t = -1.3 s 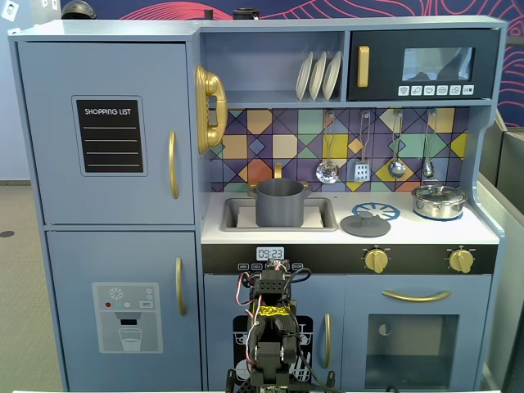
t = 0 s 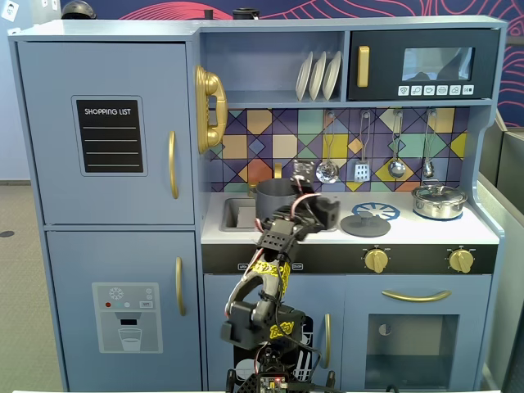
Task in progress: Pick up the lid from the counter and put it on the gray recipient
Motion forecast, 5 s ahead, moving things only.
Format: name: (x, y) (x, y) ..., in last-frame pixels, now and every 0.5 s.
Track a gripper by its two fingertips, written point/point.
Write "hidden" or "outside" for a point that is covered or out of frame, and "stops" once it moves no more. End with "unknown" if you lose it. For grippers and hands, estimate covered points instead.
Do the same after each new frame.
gray round lid: (365, 224) (365, 224) (365, 224) (366, 224) (367, 224) (367, 224) (352, 201) (320, 175) (299, 180) (282, 184) (282, 185)
black robot gripper: (318, 211)/(334, 207) (342, 220)/(357, 220) (357, 220)/(374, 221) (361, 218)/(378, 218) (363, 218)/(375, 217) (364, 218)/(373, 217) (348, 195)/(356, 194) (316, 170)/(325, 170) (295, 174)/(304, 174) (278, 178)/(287, 178) (276, 179)/(288, 179)

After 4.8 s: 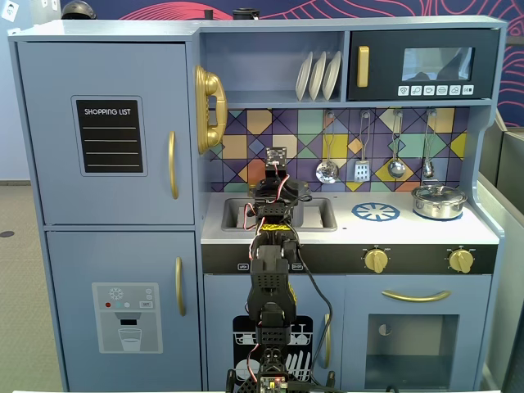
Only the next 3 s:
black robot gripper: (278, 179)/(287, 179) (274, 179)/(290, 179) (277, 181)/(293, 180) (274, 211)/(290, 206) (274, 233)/(287, 229) (275, 250)/(285, 248) (277, 267)/(282, 267)

